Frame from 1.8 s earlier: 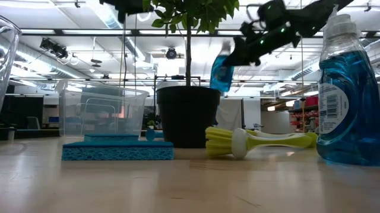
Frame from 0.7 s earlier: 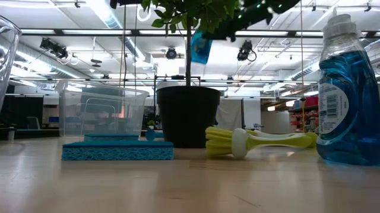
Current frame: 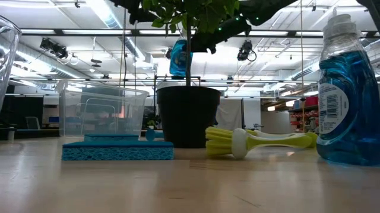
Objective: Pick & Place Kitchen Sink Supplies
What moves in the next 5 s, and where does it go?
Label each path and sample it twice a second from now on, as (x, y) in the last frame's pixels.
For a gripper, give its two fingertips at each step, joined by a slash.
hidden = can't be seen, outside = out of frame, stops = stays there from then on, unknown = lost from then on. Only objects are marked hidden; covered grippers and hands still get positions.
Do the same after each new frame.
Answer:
blue dish soap bottle: (181, 54) (179, 53) (180, 54) (180, 55) (179, 55) (179, 55) (177, 57) (172, 55) (156, 34) (140, 4) (118, 1)
robot's left gripper: (162, 20)/(166, 13) (177, 27)/(180, 19) (183, 29)/(186, 22) (186, 34)/(190, 27) (187, 35)/(190, 30) (188, 34)/(190, 30) (188, 35)/(190, 31) (181, 36)/(183, 33) (163, 11)/(164, 6) outside outside
robot's right gripper: (182, 47)/(184, 50) (181, 46)/(183, 48) (182, 48)/(183, 50) (181, 48)/(183, 51) (181, 48)/(183, 50) (181, 49)/(183, 51) (179, 45)/(183, 50) (182, 34)/(187, 43) (193, 16)/(198, 25) (196, 20)/(201, 29) (198, 22)/(202, 33)

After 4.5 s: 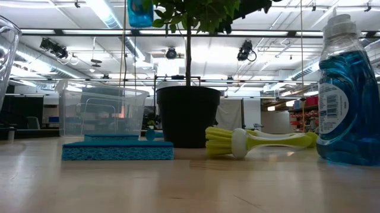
blue dish soap bottle: (140, 4) (118, 1) hidden hidden hidden hidden hidden hidden hidden hidden hidden
robot's right gripper: (196, 20)/(201, 29) (198, 22)/(202, 33) (198, 21)/(202, 33) (197, 21)/(202, 34) (199, 25)/(204, 39) (196, 20)/(201, 35) (195, 19)/(199, 34) stops

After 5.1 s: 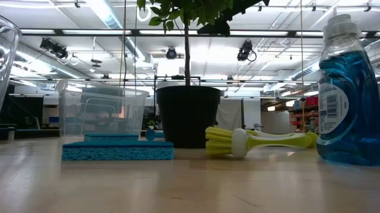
robot's right gripper: (192, 16)/(198, 32) (192, 16)/(198, 32) (192, 16)/(198, 32) (193, 17)/(197, 31) (195, 19)/(198, 33) (205, 31)/(205, 41) (213, 43)/(212, 49) (224, 17)/(223, 23) outside/(262, 5) outside outside/(292, 4)

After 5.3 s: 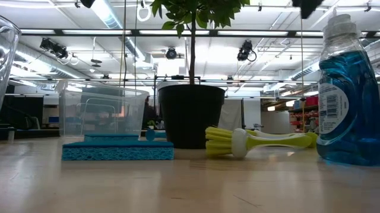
robot's right gripper: outside/(308, 19) outside/(319, 13) outside/(317, 28) outside/(333, 58) outside/(319, 58) outside/(354, 83) (361, 59)/(323, 65) (355, 81)/(315, 88) (345, 97)/(303, 97) (354, 79)/(305, 81) (361, 74)/(308, 78)

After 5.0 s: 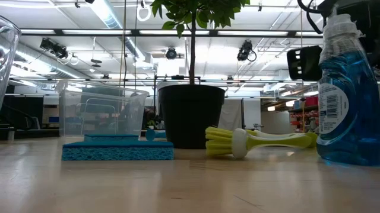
blue dish soap bottle: (349, 95) (349, 94) (349, 93) (346, 93) (338, 92) (320, 83) (298, 53) (264, 30) (261, 24) (257, 17) (257, 17)
robot's right gripper: (361, 74)/(308, 78) (377, 86)/(315, 90) (374, 78)/(312, 83) (359, 79)/(323, 82) (340, 83)/(318, 85) (329, 71)/(309, 76) (313, 29)/(294, 37) (271, 1)/(257, 9) outside outside outside

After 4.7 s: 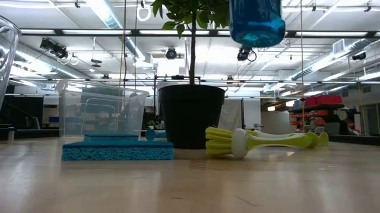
blue dish soap bottle: (256, 15) (257, 18) (259, 22) (259, 23) (258, 23) (257, 23) (256, 23) (256, 24) (256, 24) (254, 23) (253, 22)

